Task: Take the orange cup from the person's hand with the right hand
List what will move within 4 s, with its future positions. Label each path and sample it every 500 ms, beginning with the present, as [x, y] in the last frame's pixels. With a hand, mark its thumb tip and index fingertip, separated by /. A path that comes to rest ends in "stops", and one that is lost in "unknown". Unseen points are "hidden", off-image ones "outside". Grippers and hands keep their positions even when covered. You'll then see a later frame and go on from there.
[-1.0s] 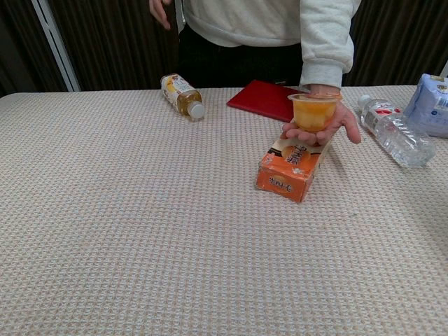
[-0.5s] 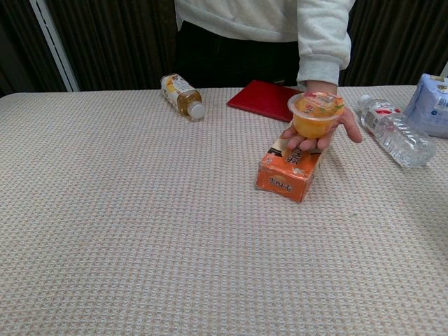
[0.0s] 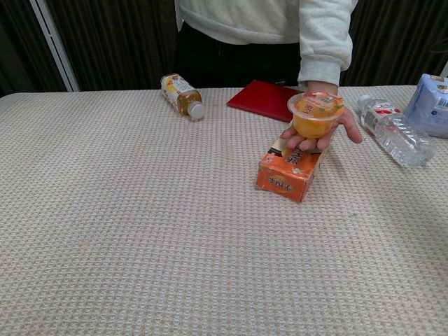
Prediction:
orange jelly cup: [315, 114] [315, 114] [313, 114] [313, 115] [310, 112] [316, 99] [392, 122] [428, 194] [423, 224]
five-fingered robot hand: outside [361, 105]/[337, 45] [324, 114]/[303, 63] [325, 132]/[302, 85] [320, 132]/[303, 90] [323, 118]/[308, 74] [400, 145]/[377, 91] [445, 215]/[411, 159] [447, 228]/[400, 165]
human hand on the right: [359, 142]/[321, 148] [359, 143]/[320, 148] [357, 143]/[318, 149] [354, 146]/[317, 150] [357, 150]/[317, 153] [359, 151]/[314, 161] stops
human hand on the left: outside [180, 34]/[181, 42] [181, 45]/[184, 52] [182, 45]/[184, 52] [181, 45]/[184, 52] [183, 45]/[185, 53] stops

